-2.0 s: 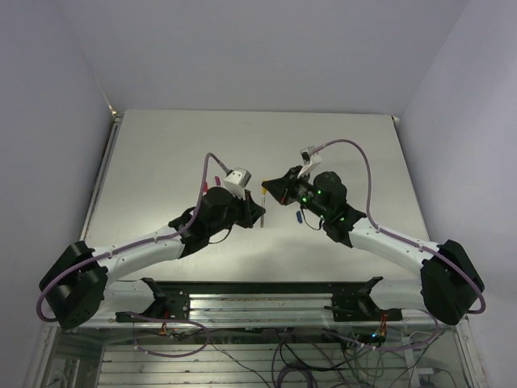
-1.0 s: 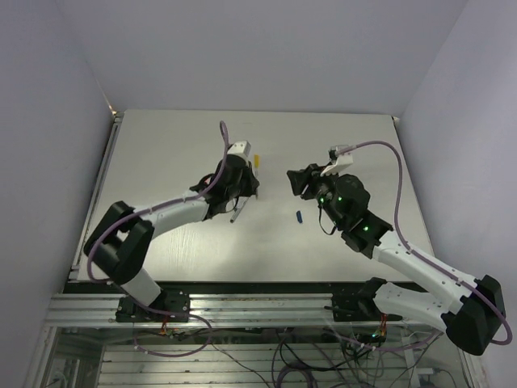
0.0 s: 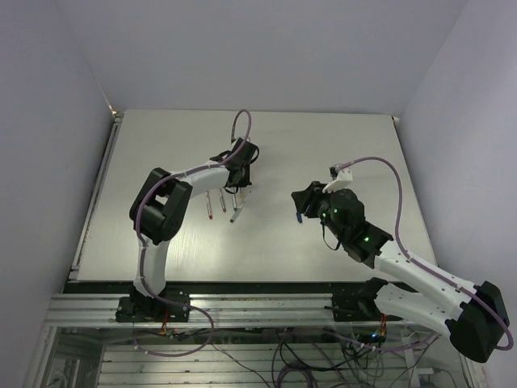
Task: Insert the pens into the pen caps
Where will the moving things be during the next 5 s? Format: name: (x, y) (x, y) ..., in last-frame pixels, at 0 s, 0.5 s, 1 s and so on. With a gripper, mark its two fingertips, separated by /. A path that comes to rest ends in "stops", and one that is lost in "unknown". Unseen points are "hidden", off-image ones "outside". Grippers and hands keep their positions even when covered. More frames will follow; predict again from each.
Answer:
white pen with blue end: (241, 208) (241, 208) (241, 208) (241, 208) (241, 208) (241, 208) (244, 207) (247, 206) (249, 205) (251, 209) (255, 220)
robot's left gripper: (242, 183)/(242, 183) (241, 185)/(245, 185) (241, 180)/(247, 180) (237, 198)/(242, 199) (238, 205)/(244, 206) (239, 207)/(245, 208) (242, 209)/(244, 209) (245, 207)/(249, 208) (248, 205)/(253, 206) (251, 206)/(251, 206) (255, 218)/(255, 218)
robot's right gripper: (294, 193)/(303, 193) (293, 194)/(302, 194) (292, 198)/(300, 198) (290, 198)/(299, 199) (290, 198)/(298, 198) (290, 198)/(298, 198) (290, 198)/(298, 198) (291, 198)/(299, 198) (291, 198)/(299, 198) (294, 198)/(302, 198) (302, 212)/(309, 213)

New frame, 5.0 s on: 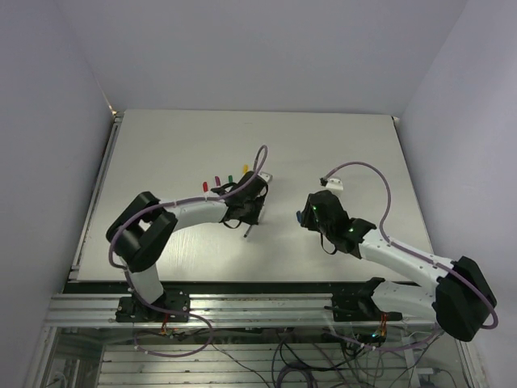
white pen with blue end: (255, 221) (262, 227) (269, 227) (270, 226) (270, 227) (270, 228) (269, 229) (270, 227) (274, 217) (278, 209) (279, 205)
blue pen cap: (299, 217) (299, 217) hidden hidden hidden hidden hidden hidden (302, 180) (298, 173) (293, 168)
robot's left gripper: (257, 220)/(257, 220) (265, 226)/(265, 227) (272, 226)/(272, 226) (272, 226)/(272, 226) (271, 227)/(272, 227) (272, 227)/(272, 227) (271, 228)/(271, 228) (271, 228)/(272, 228) (276, 216)/(276, 216) (281, 206)/(281, 206) (282, 204)/(282, 205)
robot's right gripper: (302, 214)/(309, 215) (301, 211)/(308, 212) (297, 213)/(305, 213) (296, 213)/(304, 213) (299, 212)/(301, 212) (297, 213)/(302, 214) (300, 215)/(301, 215) (300, 214)/(302, 214) (303, 179)/(304, 179) (300, 172)/(301, 172) (294, 164)/(295, 164)

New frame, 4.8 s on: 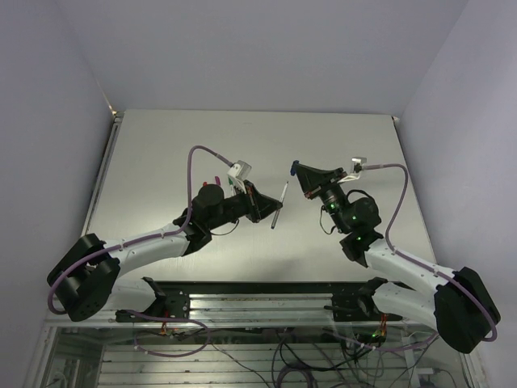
white pen with blue end: (279, 205) (279, 205) (280, 203) (280, 202) (280, 200) (280, 200) (279, 200) (276, 200) (272, 199) (257, 193) (236, 199)
blue pen cap: (294, 167) (291, 169) (289, 171) (289, 172) (287, 174) (283, 179) (281, 180) (277, 180) (272, 178) (255, 172) (243, 177)
robot's left gripper: (281, 205)/(282, 205) (281, 205)/(281, 205) (281, 203)/(282, 203) (282, 203)/(282, 203) (281, 201)/(282, 201) (281, 198)/(281, 198) (280, 198)/(280, 198) (275, 195)/(275, 195) (273, 195)/(273, 195) (255, 186)/(255, 186) (241, 193)/(241, 193)
robot's right gripper: (296, 164)/(297, 164) (293, 165)/(294, 165) (291, 167)/(292, 166) (291, 167)/(292, 167) (289, 170)/(290, 170) (283, 176)/(284, 175) (281, 178)/(282, 177) (276, 177)/(277, 177) (274, 178)/(275, 177) (272, 174)/(279, 171) (290, 175)/(299, 175)

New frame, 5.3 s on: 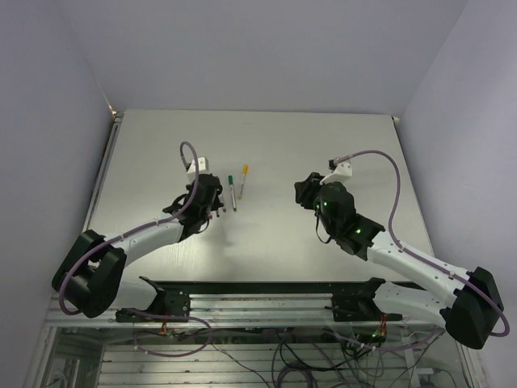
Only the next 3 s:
white pen with blue end: (216, 201) (202, 208) stops
robot's left gripper: (215, 194)/(215, 194) (200, 202)/(200, 202) (197, 206)/(198, 205) (196, 206)/(201, 205) (195, 195)/(201, 193) (185, 190)/(190, 188) (167, 197)/(172, 195)
robot's right gripper: (297, 183)/(306, 184) (301, 186)/(309, 188) (301, 186)/(309, 188) (299, 187)/(307, 188) (299, 186)/(308, 188) (308, 190)/(328, 195) (325, 189)/(346, 198)

